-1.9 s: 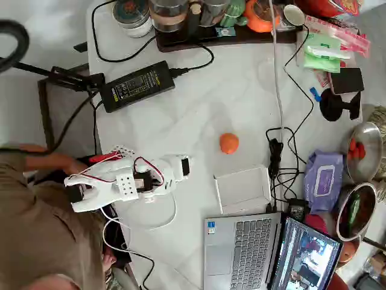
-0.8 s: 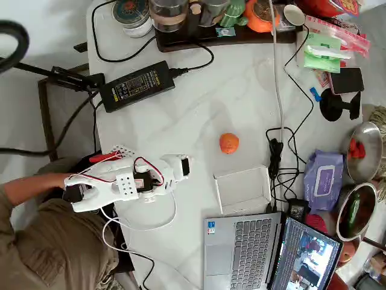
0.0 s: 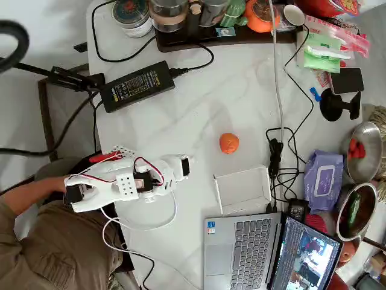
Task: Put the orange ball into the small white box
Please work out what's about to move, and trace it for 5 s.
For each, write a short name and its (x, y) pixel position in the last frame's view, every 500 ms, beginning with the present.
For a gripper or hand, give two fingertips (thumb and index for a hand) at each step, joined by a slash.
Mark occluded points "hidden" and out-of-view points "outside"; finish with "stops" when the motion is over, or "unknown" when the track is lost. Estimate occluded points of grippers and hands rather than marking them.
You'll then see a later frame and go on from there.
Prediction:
gripper: (192, 158)/(192, 158) (194, 159)/(194, 159) (213, 167)/(213, 167) (214, 173)/(214, 173) (229, 166)/(229, 166) (223, 163)/(223, 163) (221, 156)/(221, 156) (220, 155)/(221, 155) (219, 155)/(242, 151) (218, 141)/(239, 135) (218, 141)/(238, 135)

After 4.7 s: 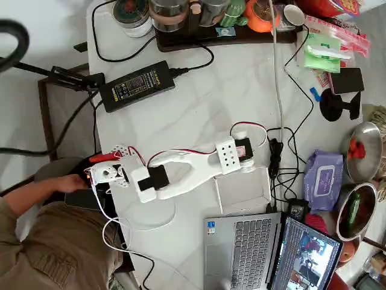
orange ball: hidden hidden (228, 143) (224, 143) (222, 143) (221, 143) (229, 158) (238, 173) (243, 181) (248, 189) (250, 194)
gripper: (216, 142)/(237, 136) (220, 149)/(240, 145) (217, 149)/(237, 145) (215, 149)/(235, 145) (216, 149)/(228, 146) (217, 149)/(228, 146) (232, 153)/(246, 151) (232, 178)/(246, 179) (237, 200)/(251, 203) (241, 199)/(254, 202) (246, 199)/(260, 202)

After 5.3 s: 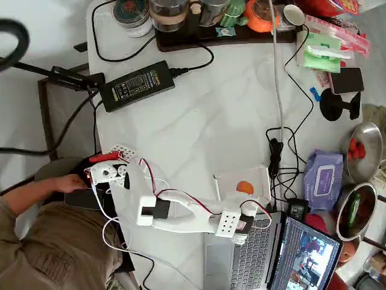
orange ball: (244, 190) (245, 189) (238, 186) stops
gripper: (239, 194)/(252, 196) (239, 193)/(256, 196) (239, 194)/(265, 198) (236, 202)/(266, 208) (231, 187)/(266, 190) (204, 188)/(239, 193) (184, 177)/(215, 177) (189, 170)/(220, 168) (200, 163)/(227, 161) (193, 163)/(218, 161) (186, 160)/(211, 157)

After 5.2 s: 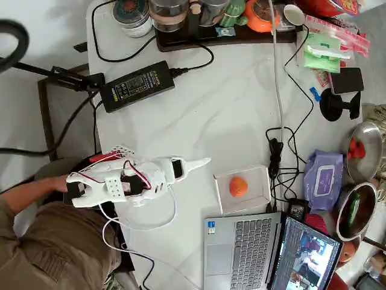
human hand on the left: (77, 189)/(84, 184) (77, 188)/(84, 184) (77, 188)/(84, 184) (77, 188)/(84, 184) (76, 188)/(83, 183) (70, 185)/(77, 180) (64, 181)/(72, 177) (70, 187)/(78, 182) (70, 184)/(78, 178) stops
gripper: (186, 160)/(210, 157) (187, 160)/(196, 159) (186, 160)/(186, 160) stops

